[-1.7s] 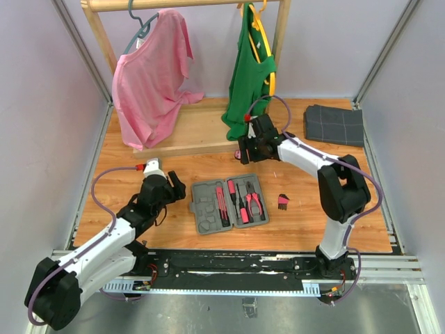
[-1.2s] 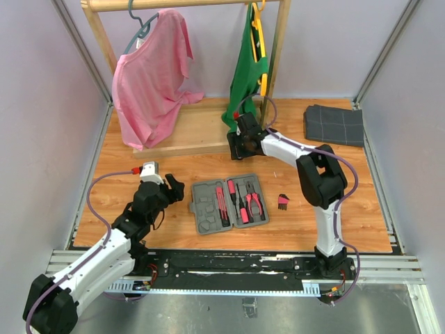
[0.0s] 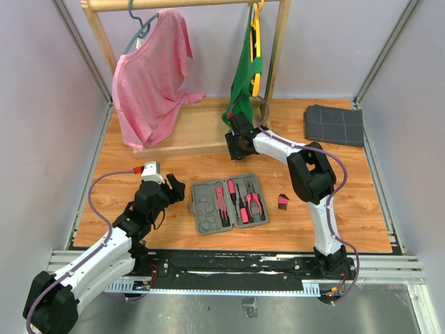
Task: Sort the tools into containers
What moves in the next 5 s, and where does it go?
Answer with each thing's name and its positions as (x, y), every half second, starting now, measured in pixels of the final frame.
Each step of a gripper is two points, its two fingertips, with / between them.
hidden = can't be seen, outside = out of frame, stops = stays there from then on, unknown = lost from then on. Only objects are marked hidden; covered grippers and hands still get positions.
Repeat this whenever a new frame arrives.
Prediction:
robot's left gripper: (169, 186)/(183, 183) (169, 185)/(184, 183) (170, 186)/(184, 184) (170, 186)/(184, 184) (169, 186)/(184, 184) (169, 186)/(183, 184) (169, 186)/(183, 184) (168, 186)/(183, 183) (175, 193)/(186, 190) (167, 187)/(187, 180) (166, 186)/(186, 179)
robot's right gripper: (234, 157)/(245, 154) (242, 161)/(250, 158) (253, 167)/(263, 164) (225, 195)/(233, 189) (209, 220)/(216, 213) (203, 227)/(210, 220) (200, 229)/(209, 220) (201, 223)/(210, 214) (209, 217)/(225, 205) (215, 204)/(236, 192) (214, 202)/(234, 191)

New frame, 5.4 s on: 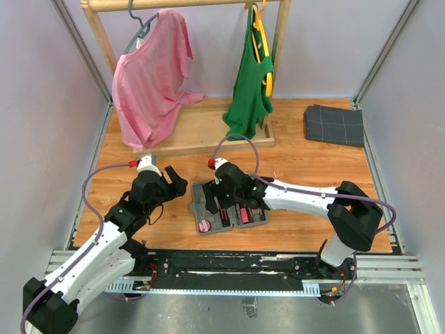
robot's left gripper: (169, 186)/(186, 181) (188, 199)/(196, 198) (195, 213)/(198, 212) (199, 221)/(201, 221) stops
robot's right gripper: (207, 207)/(221, 199) (211, 211)/(217, 208) (210, 219)/(211, 218) (208, 221)/(210, 221) stops

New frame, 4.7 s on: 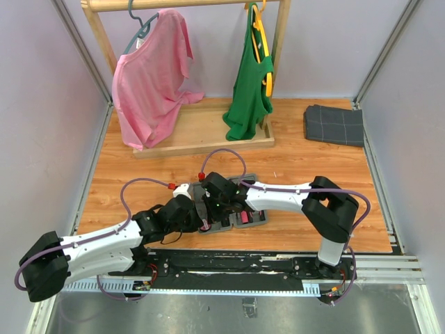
pink and black tape roll: (204, 225) (204, 225) (203, 225) (203, 225) (204, 224) (207, 222) (208, 221) (213, 222) stops
robot's left gripper: (202, 223)/(203, 223) (199, 221)/(200, 220) (198, 224)/(198, 224) (198, 223)/(199, 223) (199, 225)/(199, 225) (204, 221)/(204, 221) (198, 216)/(200, 216) (189, 199)/(193, 199) (187, 188)/(193, 187) (192, 188)/(200, 187) (192, 188)/(200, 187)
robot's right gripper: (210, 223)/(210, 222) (210, 223)/(210, 223) (210, 223)/(210, 223) (209, 223)/(210, 223) (210, 223)/(210, 223) (215, 220)/(215, 220) (214, 219)/(215, 219) (218, 217)/(219, 216) (231, 196)/(236, 193) (273, 197)/(288, 197) (277, 203)/(292, 204)

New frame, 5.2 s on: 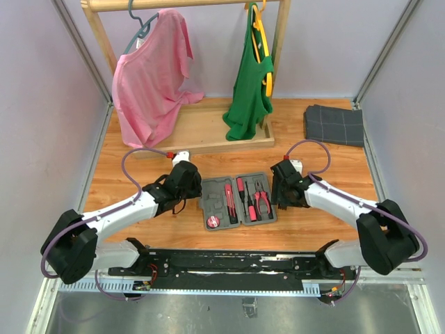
hex key set in pink holder: (283, 202) (281, 201) hidden hidden (304, 198) (304, 198) (304, 198) (300, 203) stops
robot's left gripper: (192, 187)/(200, 186) (192, 188)/(201, 187) (194, 186)/(205, 185) (199, 180)/(213, 179) (200, 181)/(214, 180) (201, 182)/(214, 181) (201, 182)/(215, 182) (203, 184)/(216, 183) (204, 186)/(218, 185) stops
robot's right gripper: (276, 201)/(290, 203) (276, 201)/(286, 202) (282, 202)/(290, 203) (284, 191)/(292, 192) (292, 192)/(313, 196) (288, 194)/(310, 195) (287, 191)/(308, 193) (286, 198)/(305, 202) (289, 200)/(304, 204) (294, 202)/(303, 203) (291, 202)/(299, 202)

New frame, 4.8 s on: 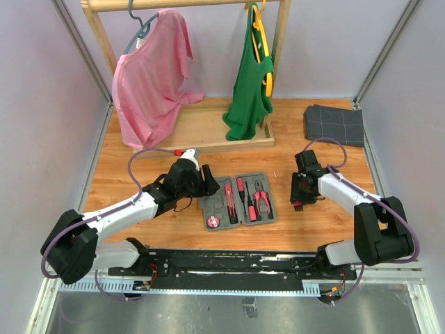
hex key set in pink holder: (298, 203) hidden hidden hidden hidden hidden hidden (232, 186) (228, 187) (229, 193) (230, 198)
robot's left gripper: (205, 186)/(218, 185) (206, 185)/(219, 184) (213, 179)/(226, 177) (223, 183)/(233, 181) (226, 184)/(233, 183) (229, 186)/(233, 185) (231, 184)/(232, 184) (228, 181)/(229, 181) (224, 182)/(224, 183) (226, 190)/(226, 190) (228, 191)/(228, 192)
robot's right gripper: (293, 202)/(302, 203) (285, 198)/(293, 198) (253, 195)/(260, 193) (235, 197)/(242, 193) (233, 196)/(239, 192) (232, 193)/(238, 188) (230, 192)/(236, 188) (232, 189)/(244, 179) (235, 197)/(241, 183) (232, 199)/(234, 187) (230, 198)/(230, 192)

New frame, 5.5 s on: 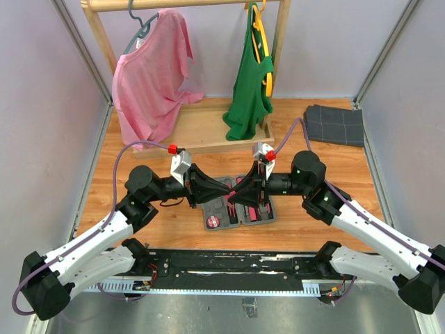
hex key set in pink holder: (231, 198) (232, 199) (234, 193) (240, 183) hidden hidden hidden hidden hidden hidden hidden
robot's left gripper: (229, 190)/(229, 191) (229, 191)/(229, 192) (228, 181)/(231, 194) (208, 162)/(218, 165) (187, 174)/(198, 172) (178, 181)/(189, 178) (176, 176)/(186, 172) stops
robot's right gripper: (228, 199)/(229, 193) (229, 197)/(230, 196) (231, 194)/(231, 193) (241, 178)/(242, 177) (226, 189)/(226, 188) (214, 188)/(214, 187) (212, 188)/(212, 187) (210, 187)/(210, 185) (209, 188)/(209, 181) (210, 192)/(210, 180) (215, 189)/(218, 175)

